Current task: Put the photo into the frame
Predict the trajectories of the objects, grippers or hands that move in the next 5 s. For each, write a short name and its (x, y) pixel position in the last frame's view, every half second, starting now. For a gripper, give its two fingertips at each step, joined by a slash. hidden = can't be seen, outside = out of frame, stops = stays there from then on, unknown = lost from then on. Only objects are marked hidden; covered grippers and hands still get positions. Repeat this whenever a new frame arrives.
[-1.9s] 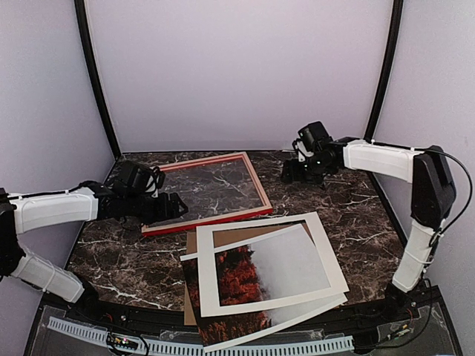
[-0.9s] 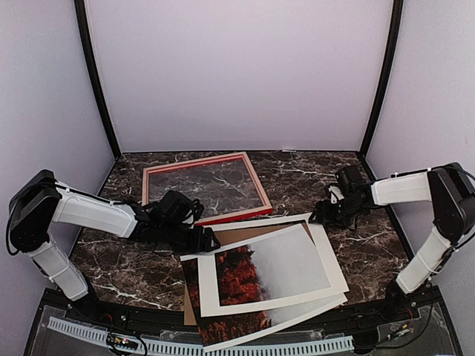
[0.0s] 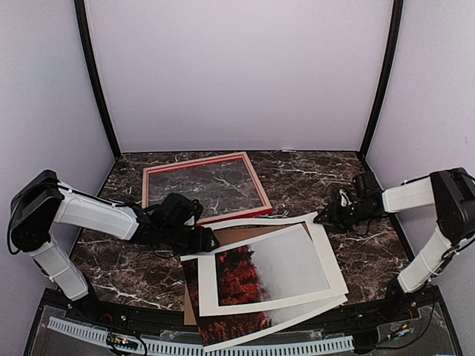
white mat board: (266, 261) (266, 260) (271, 249) (272, 232) (269, 220) (267, 217) (268, 217) (263, 216) (246, 203) (228, 197) (211, 191)
robot's left gripper: (202, 248)/(219, 245) (202, 248)/(219, 245) (201, 247)/(220, 244) (193, 222)/(214, 223) (185, 211)/(204, 211) (194, 207)/(211, 206) (202, 213)/(211, 212) (199, 207)/(202, 206) (183, 185)/(183, 185) (158, 173)/(159, 173) (151, 177)/(151, 177)
robot's right gripper: (314, 220)/(322, 226) (313, 221)/(318, 225) (317, 216)/(317, 216) (318, 179)/(318, 179) (311, 163)/(311, 163) (310, 159)/(311, 159) (311, 159)/(311, 159) (308, 165)/(309, 165) (288, 161)/(288, 161) (255, 155)/(255, 155) (244, 162)/(248, 164)

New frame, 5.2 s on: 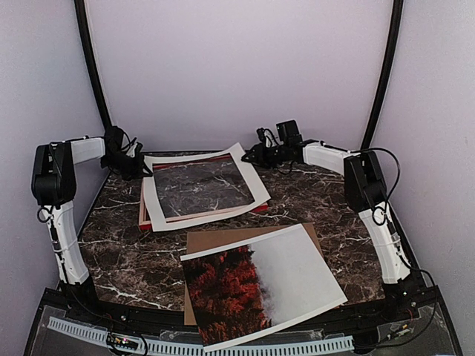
white mat board: (203, 188) (199, 193) (198, 190) (197, 183) (197, 180) (202, 182) (203, 178) (198, 168) (199, 167) (198, 172) (196, 177)
robot's left gripper: (151, 175)/(151, 175) (156, 176)/(156, 175) (154, 160)/(154, 159) (154, 147)/(155, 146) (154, 139)/(154, 139) (158, 141)/(158, 141) (165, 143)/(165, 143) (150, 132)/(151, 132) (155, 144)/(156, 143) (156, 150)/(156, 149) (150, 156)/(150, 155)
robot's right gripper: (243, 160)/(249, 163) (248, 176)/(249, 177) (247, 171)/(248, 171) (247, 165)/(247, 165) (248, 163)/(249, 163) (251, 164)/(251, 164) (253, 163)/(253, 164) (249, 143)/(249, 143) (249, 158)/(253, 163) (258, 165)/(263, 170) (262, 171)/(267, 176)

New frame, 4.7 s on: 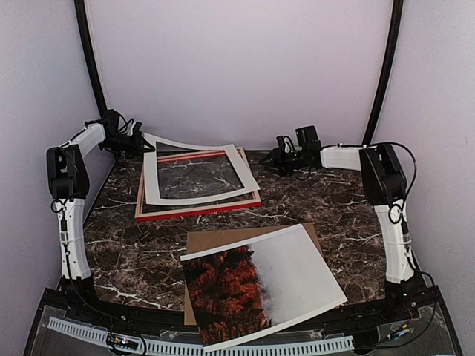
robot's left gripper: (154, 151)/(154, 150) (150, 158)/(150, 158) (150, 161)/(151, 160) (153, 164)/(154, 163) (152, 163)/(154, 161) (154, 161)/(154, 161) (157, 161)/(157, 160) (153, 167)/(160, 162) (143, 166)/(156, 160) (136, 171)/(150, 166) (138, 181)/(147, 179)
robot's right gripper: (260, 163)/(265, 169) (262, 175)/(268, 180) (263, 177)/(269, 182) (263, 179)/(268, 184) (262, 179)/(268, 184) (261, 180)/(267, 185) (260, 181)/(266, 186) (260, 181)/(266, 186) (260, 182)/(266, 187) (262, 184)/(268, 189) (264, 191)/(271, 196)

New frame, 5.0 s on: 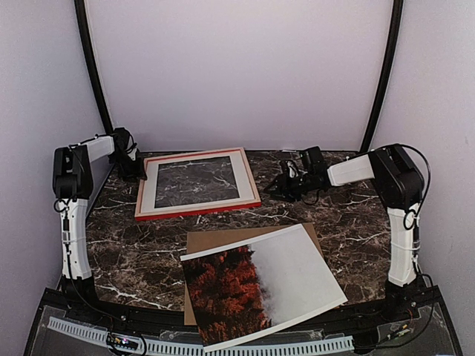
white mat board: (197, 182) (197, 183) (202, 186) (205, 188) (208, 191) (210, 194) stops
red wooden picture frame: (197, 182) (197, 184) (202, 186) (205, 189) (208, 193) (210, 196) stops
robot's left gripper: (138, 181)/(147, 179) (139, 192)/(145, 190) (144, 198)/(148, 197) (147, 206)/(155, 204) (141, 188)/(157, 183) (163, 236)/(180, 233) (169, 255)/(185, 251) (175, 259)/(189, 255) (182, 259)/(192, 256) (185, 254)/(190, 252) (191, 257)/(193, 257)
robot's right gripper: (264, 191)/(271, 196) (268, 192)/(274, 197) (279, 200)/(287, 204) (290, 211)/(299, 215) (308, 239)/(320, 242) (297, 257)/(310, 256) (279, 266)/(292, 264) (274, 265)/(287, 263) stops

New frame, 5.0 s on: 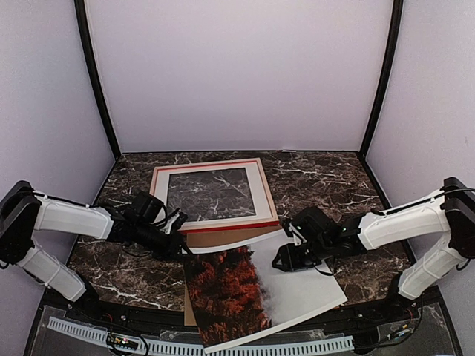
red forest photo: (259, 283) (249, 234) (219, 183) (203, 209) (213, 222) (220, 231) (222, 235) (222, 235) (225, 230) (226, 213) (229, 202)
robot's left gripper: (193, 258)/(193, 258) (197, 203)/(197, 203) (161, 116)/(162, 116) (219, 197)/(219, 198) (228, 256)/(228, 257) (228, 275)/(228, 275) (225, 277)/(225, 278) (224, 279)/(224, 280) (220, 277)/(222, 288) (213, 273)/(220, 302) (190, 233)/(210, 247)
robot's right gripper: (273, 265)/(287, 264) (283, 228)/(300, 229) (304, 203)/(323, 206) (318, 192)/(337, 199) (308, 198)/(329, 206) (286, 201)/(304, 207) (278, 209)/(293, 213) (280, 214)/(285, 215) (286, 209)/(286, 209) (292, 192)/(292, 192) (295, 187)/(295, 187)

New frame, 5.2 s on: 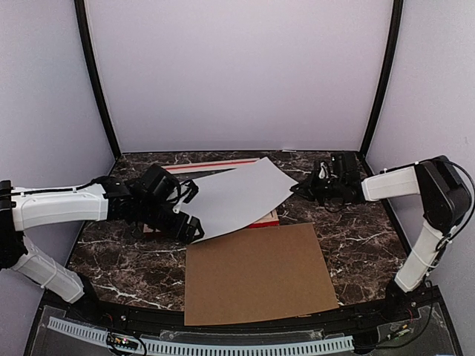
red forest photo: (231, 199) (224, 199) (221, 196) (221, 194) (219, 183) (209, 160) (192, 149) (197, 151) (222, 175) (249, 212) (260, 220)
robot's left gripper: (181, 225)/(203, 234) (160, 217)/(181, 213) (145, 208)/(165, 200) (142, 205)/(162, 196) (146, 202)/(165, 192) (149, 201)/(166, 190) (143, 194)/(159, 180) (142, 192)/(156, 178) (163, 204)/(177, 191) (191, 234)/(204, 222) (192, 244)/(207, 232)
robot's right gripper: (292, 189)/(292, 190) (281, 191)/(281, 191) (275, 192)/(275, 193) (275, 190)/(275, 191) (271, 153)/(272, 154) (236, 114)/(237, 114) (201, 87)/(201, 88) (213, 92)/(214, 92) (278, 135)/(278, 136) (314, 198)/(314, 198) (322, 213)/(322, 213)

